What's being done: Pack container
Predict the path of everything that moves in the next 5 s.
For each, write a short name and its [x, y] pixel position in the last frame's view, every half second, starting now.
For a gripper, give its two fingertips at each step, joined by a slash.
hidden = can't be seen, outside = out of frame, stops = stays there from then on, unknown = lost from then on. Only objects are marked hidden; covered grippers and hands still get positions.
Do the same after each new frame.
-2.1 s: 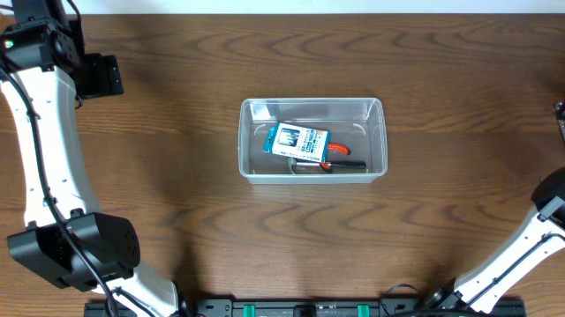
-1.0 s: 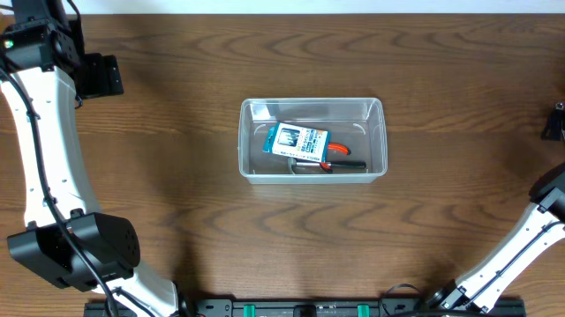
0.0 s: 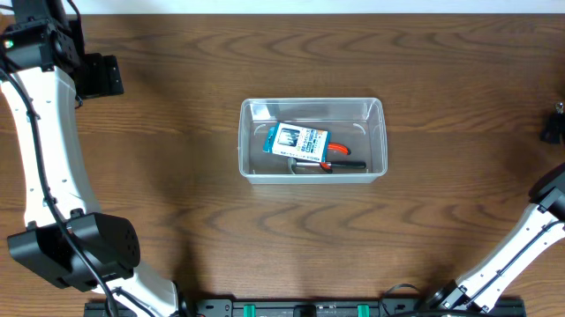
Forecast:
silver wrench: [563, 132] [563, 132] [563, 131] [550, 111] [488, 49] [365, 78] [316, 122] [313, 149] [302, 160] [296, 164] [296, 164]
robot's right gripper: [548, 138]/outside [561, 137]/outside outside [562, 110]/[563, 110] [474, 34]/[476, 33] [343, 62]/[344, 60] [316, 131]/[317, 129] [317, 150]/[317, 148] [314, 149]/[314, 145] [321, 157]/[326, 120] [368, 120]/[402, 82]

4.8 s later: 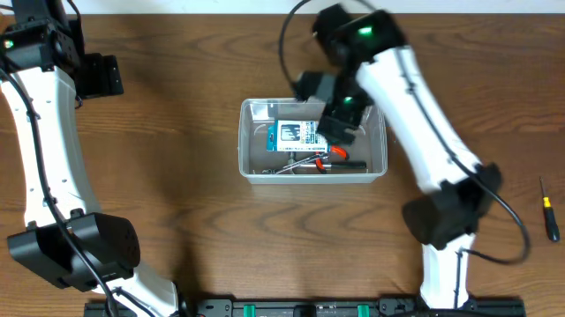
robot's right gripper: [336, 140]/[353, 100] [442, 138]/[498, 112] [455, 178]/[511, 164] [488, 170]/[544, 165] [535, 181]/outside [548, 190]/outside [561, 211]/outside [532, 232]/outside [525, 232]/outside [524, 229]/outside [523, 215]/outside

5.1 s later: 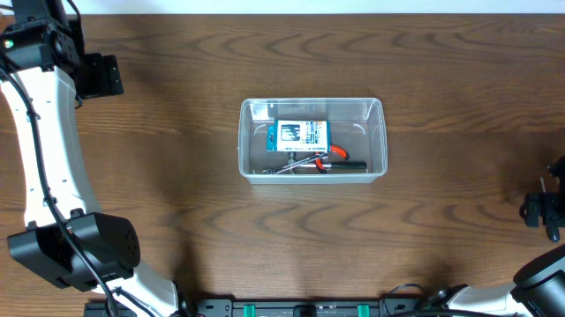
black and yellow screwdriver: [549, 211] [546, 210] [528, 206] stops
robot's right gripper: [525, 213]/outside [515, 216]/[558, 219] [516, 215]/[560, 219] [518, 211]/[561, 222] [520, 207]/[561, 231] [511, 199]/[552, 221] stops

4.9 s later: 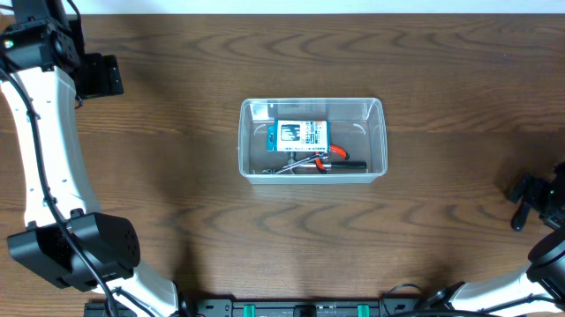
black and yellow screwdriver: [527, 206] [527, 206] [527, 206] [528, 206] [530, 206] [529, 188] [508, 118] [397, 97] [339, 119] [333, 137] [337, 163]
robot's right gripper: [512, 198]/[550, 223] [510, 197]/[549, 222] [508, 199]/[547, 223] [516, 203]/[542, 219] [525, 208]/[532, 213] [521, 199]/[526, 202] [506, 96]/[512, 97] [381, 96]/[385, 92] [339, 127]/[341, 121] [336, 142]/[337, 137] [330, 167]/[340, 131]

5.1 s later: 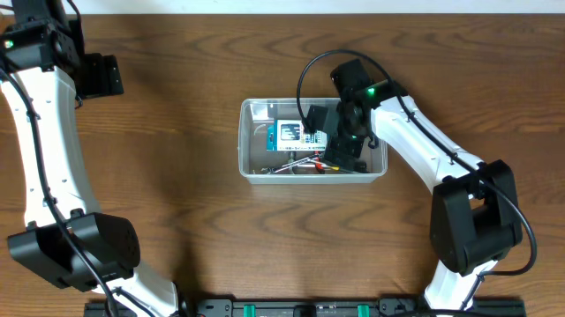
robot's right gripper: [328, 164]/[339, 127] [307, 112]/[332, 76] [414, 81]/[475, 66] [473, 162]/[541, 171] [451, 163]/[507, 170] [440, 173]/[494, 180] [453, 160]/[523, 155] [438, 151]/[502, 148] [413, 163]/[468, 154] [405, 180]/[456, 169] [409, 179]/[460, 171]

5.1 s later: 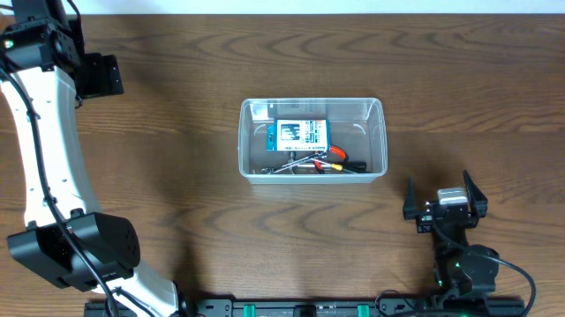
robot's left gripper: [56, 90]/[110, 84] [57, 90]/[110, 84] [57, 90]/[110, 84] [57, 90]/[110, 84] [56, 90]/[110, 83] [82, 145]/[144, 142] [113, 170]/[171, 169] [157, 153]/[211, 170] [163, 160]/[215, 175] [153, 168]/[202, 172] [159, 176]/[205, 179]

